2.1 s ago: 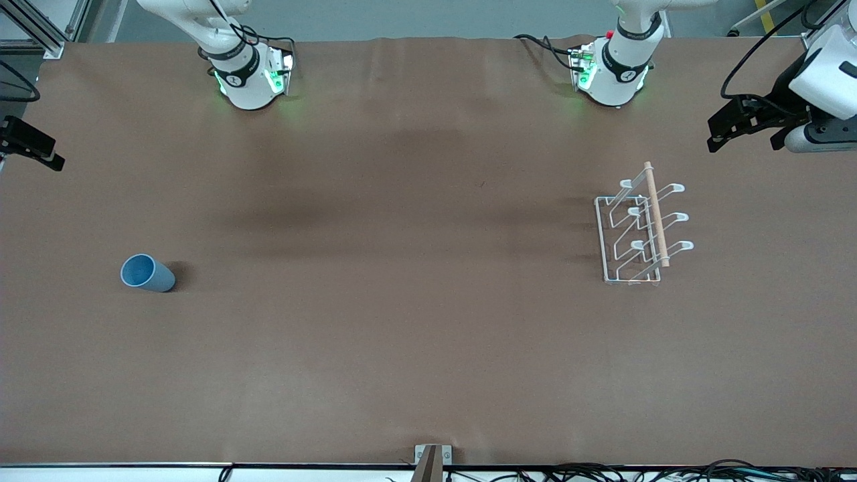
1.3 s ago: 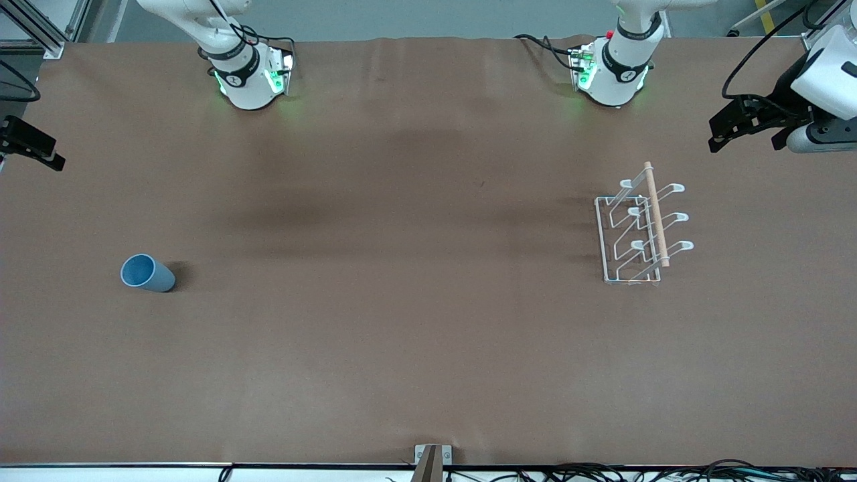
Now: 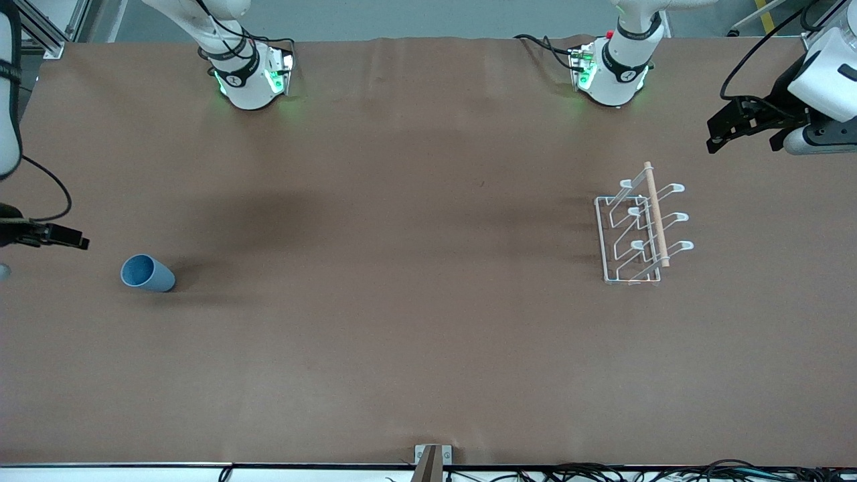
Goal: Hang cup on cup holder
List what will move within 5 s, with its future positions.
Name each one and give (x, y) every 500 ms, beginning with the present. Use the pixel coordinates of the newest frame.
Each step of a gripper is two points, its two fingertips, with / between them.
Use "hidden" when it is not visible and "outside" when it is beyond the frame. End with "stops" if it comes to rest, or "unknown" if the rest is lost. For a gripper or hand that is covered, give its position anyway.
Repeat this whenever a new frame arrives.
blue cup: (147, 273) (147, 273) (147, 273) (147, 273) (148, 274) (155, 272) (199, 253) (269, 222) (326, 196) (362, 180) (377, 173)
robot's left gripper: (712, 149)/(770, 146) (713, 149)/(771, 146) (713, 149)/(771, 146) (713, 149)/(771, 146) (714, 146)/(771, 143) (714, 148)/(772, 145) (711, 151)/(768, 148) (686, 156)/(742, 156) (580, 139)/(635, 154) (483, 125)/(531, 150) (421, 128)/(463, 159)
robot's right gripper: (40, 241)/(83, 244) (70, 255)/(107, 257) (97, 261)/(127, 264) (111, 268)/(136, 271) (129, 272)/(133, 273) (134, 271)/(135, 271) (189, 254)/(189, 254) (265, 221)/(266, 220) (322, 198)/(322, 198) (359, 181)/(359, 181) (368, 177)/(368, 176)

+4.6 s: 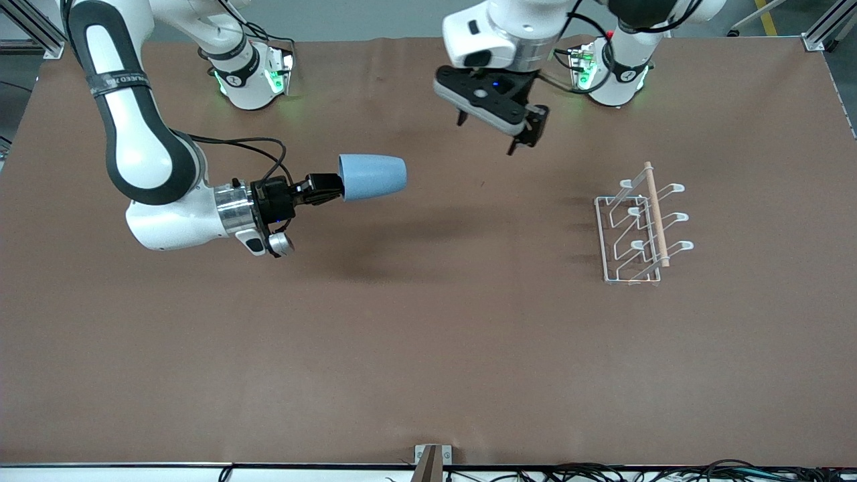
blue cup: (371, 175) (379, 173) (380, 172) (380, 173) (380, 176) (380, 177) (382, 179) (430, 190) (502, 204) (581, 211) (656, 225)
robot's left gripper: (463, 125)/(510, 151) (410, 126)/(449, 158) (392, 139)/(422, 174) (383, 153)/(407, 190) (382, 160)/(403, 197) (383, 167)/(398, 199) (385, 171)/(399, 201) (395, 174)/(409, 203) (476, 192)/(493, 222) (587, 188)/(605, 221) (674, 201)/(690, 235)
robot's right gripper: (363, 179)/(363, 179) (370, 176)/(370, 175) (370, 175)/(371, 175) (372, 175)/(373, 175) (373, 177)/(373, 176) (373, 177)/(373, 177) (373, 176)/(374, 174) (365, 182)/(369, 172) (344, 203)/(348, 194) (288, 241)/(303, 234) (187, 264)/(217, 254)

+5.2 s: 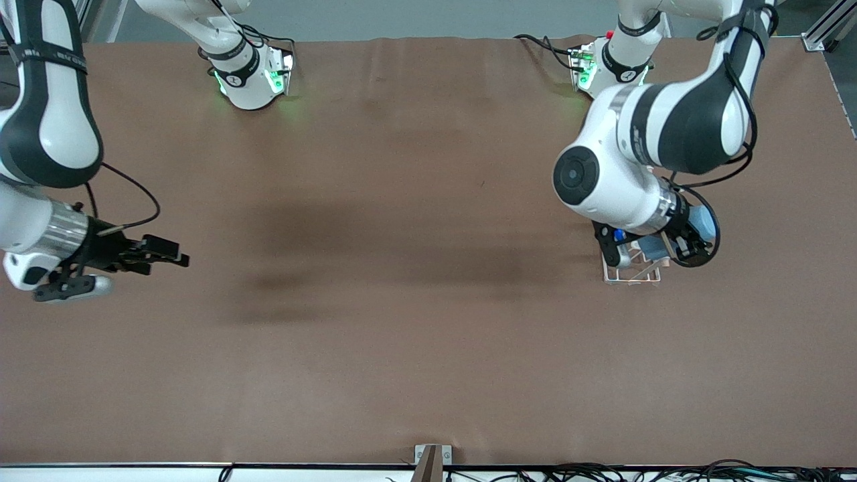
blue cup: (679, 233) (685, 233) (673, 236) (661, 239) (653, 242) (646, 245) (625, 253) hidden (623, 253) stops
robot's left gripper: (692, 213)/(708, 247) (699, 217)/(708, 250) (684, 215)/(690, 246) (681, 224)/(687, 254) (670, 227)/(677, 256) (667, 229)/(674, 258) (664, 224)/(682, 260) (676, 215)/(720, 244) (673, 212)/(730, 226) (706, 207)/(770, 215) (718, 180)/(781, 188)
robot's right gripper: (150, 269)/(185, 262) (63, 250)/(112, 246) outside/(55, 194) (2, 171)/(60, 174) outside/(57, 169) (4, 163)/(61, 168) (6, 163)/(63, 168) (8, 163)/(66, 167) stops

